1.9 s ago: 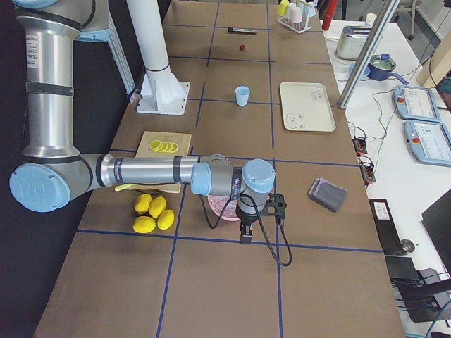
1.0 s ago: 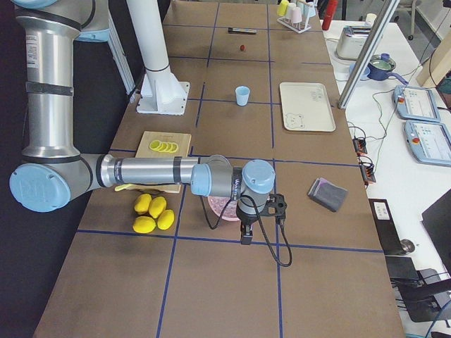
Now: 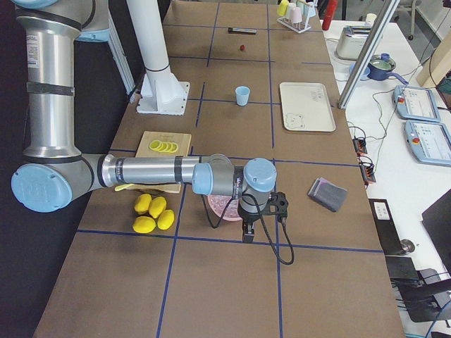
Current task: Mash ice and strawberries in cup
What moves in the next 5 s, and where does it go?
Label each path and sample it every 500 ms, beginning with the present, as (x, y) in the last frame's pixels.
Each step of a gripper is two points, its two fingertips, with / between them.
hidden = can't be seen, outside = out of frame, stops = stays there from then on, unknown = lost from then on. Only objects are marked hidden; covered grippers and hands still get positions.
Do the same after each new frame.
clear ice cube: hidden hidden (219, 193) (219, 193) (219, 193) (219, 193) (219, 193) (219, 193) (219, 193) (224, 177) (231, 152)
robot's right gripper: (246, 213)/(246, 237) (247, 208)/(249, 233) (239, 190)/(236, 212) (235, 186)/(226, 203) (236, 184)/(223, 199) (234, 182)/(221, 196) (233, 182)/(221, 195) (234, 185)/(224, 197) (231, 190)/(227, 194) (232, 183)/(228, 188) (242, 151)/(238, 157)

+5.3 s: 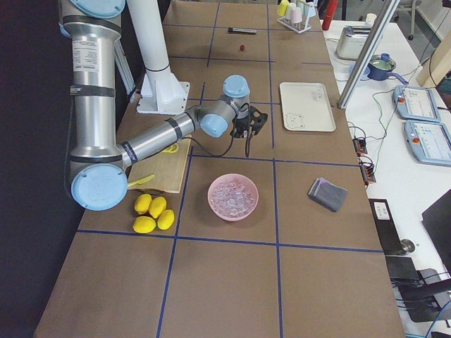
robot's right gripper: (246, 120)/(242, 125) (248, 90)/(245, 94) (247, 84)/(244, 88) (246, 83)/(242, 87) (249, 78)/(240, 90) (255, 94)/(245, 108) (243, 140)/(241, 157) (234, 177)/(239, 195) (227, 187)/(234, 205) (226, 192)/(232, 209) (225, 194)/(231, 210)

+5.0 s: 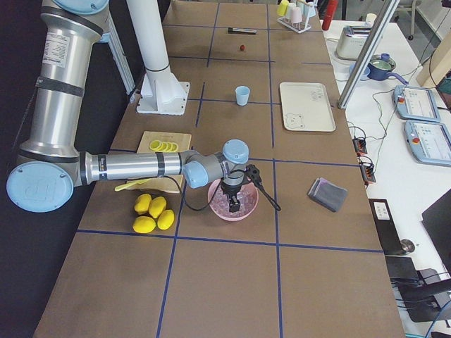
clear ice cube: (235, 211) (236, 197) (238, 184) (239, 167) (240, 123) (241, 96) hidden hidden hidden hidden hidden
robot's right gripper: (226, 194)/(231, 210) (228, 200)/(230, 205) (231, 191)/(233, 195) (237, 157)/(238, 162) (245, 108)/(245, 113) (242, 84)/(242, 88) (242, 82)/(241, 86) (242, 83)/(240, 89) (242, 77)/(239, 92) (246, 99)/(244, 114) (239, 140)/(242, 157)

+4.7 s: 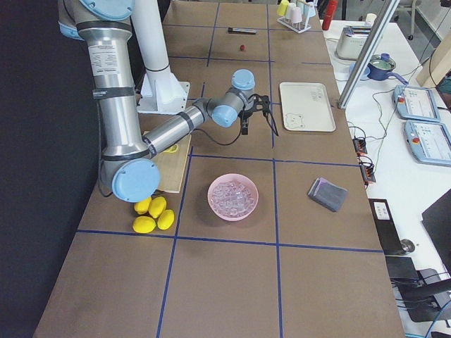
clear ice cube: (247, 201) (247, 201) (247, 201) (247, 201) (247, 201) (247, 197) (248, 186) (248, 169) (243, 106) hidden hidden
robot's right gripper: (244, 117)/(245, 134) (235, 157)/(241, 175) (236, 182)/(245, 200) (239, 183)/(248, 200) (236, 183)/(245, 200) (234, 186)/(240, 199) (236, 190)/(238, 194) (245, 153)/(246, 157) (245, 100)/(245, 104) (241, 80)/(240, 84) (239, 82)/(238, 85)

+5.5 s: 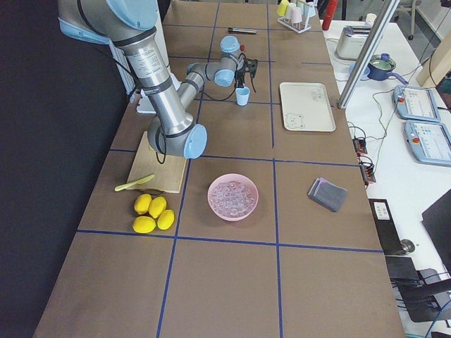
robot's left gripper: outside/(246, 1) outside/(246, 1) (250, 4)/(247, 8) (247, 22)/(247, 27) (244, 35)/(245, 42) (242, 41)/(242, 48) (241, 43)/(241, 50) (241, 47)/(241, 49) (247, 52)/(248, 53) (246, 68)/(247, 69) (244, 83)/(244, 84)
robot's right gripper: (243, 83)/(242, 87) (242, 84)/(240, 91) (246, 78)/(243, 93) (249, 90)/(247, 106) (249, 94)/(247, 110) (250, 94)/(248, 110) (250, 95)/(248, 111) (250, 95)/(247, 111) (250, 103)/(247, 119) (251, 114)/(249, 130) (252, 116)/(250, 132)

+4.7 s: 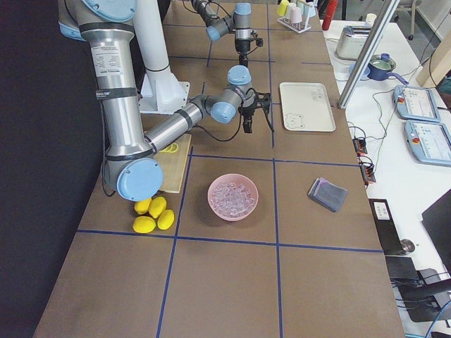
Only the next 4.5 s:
robot's left gripper: (243, 76)/(244, 78) (244, 86)/(245, 87) (243, 82)/(246, 86) (247, 61)/(249, 65) (253, 35)/(251, 40) (253, 20)/(250, 27) (249, 22)/(247, 28) (247, 24)/(246, 29) stops
robot's right gripper: (252, 116)/(250, 132) (252, 116)/(250, 132) (252, 116)/(251, 132) (259, 124)/(259, 140) (266, 139)/(268, 156) (265, 143)/(268, 160) (264, 144)/(267, 161) stops

